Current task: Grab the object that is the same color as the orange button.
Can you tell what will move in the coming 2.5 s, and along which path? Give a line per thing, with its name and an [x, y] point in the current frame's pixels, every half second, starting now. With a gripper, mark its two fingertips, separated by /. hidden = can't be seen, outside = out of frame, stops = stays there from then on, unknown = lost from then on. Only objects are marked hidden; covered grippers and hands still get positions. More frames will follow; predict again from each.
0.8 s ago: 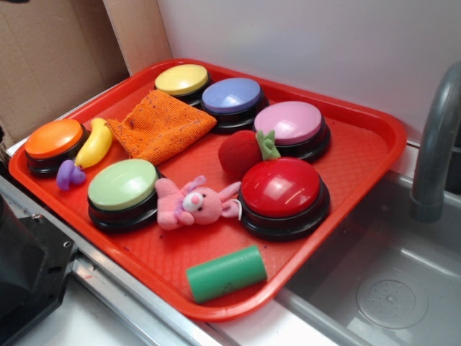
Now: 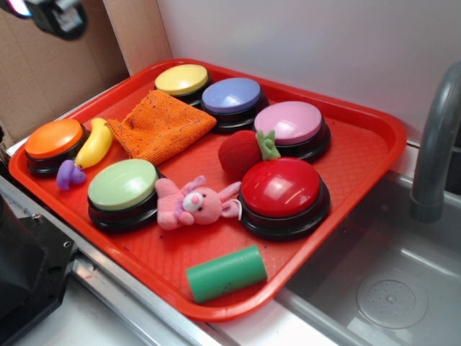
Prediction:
robot's right gripper: [37, 17]/[74, 31] [104, 69]/[138, 89] [136, 105]/[169, 127] [153, 127]/[184, 151] [158, 136]/[179, 152] [160, 141]/[170, 148]

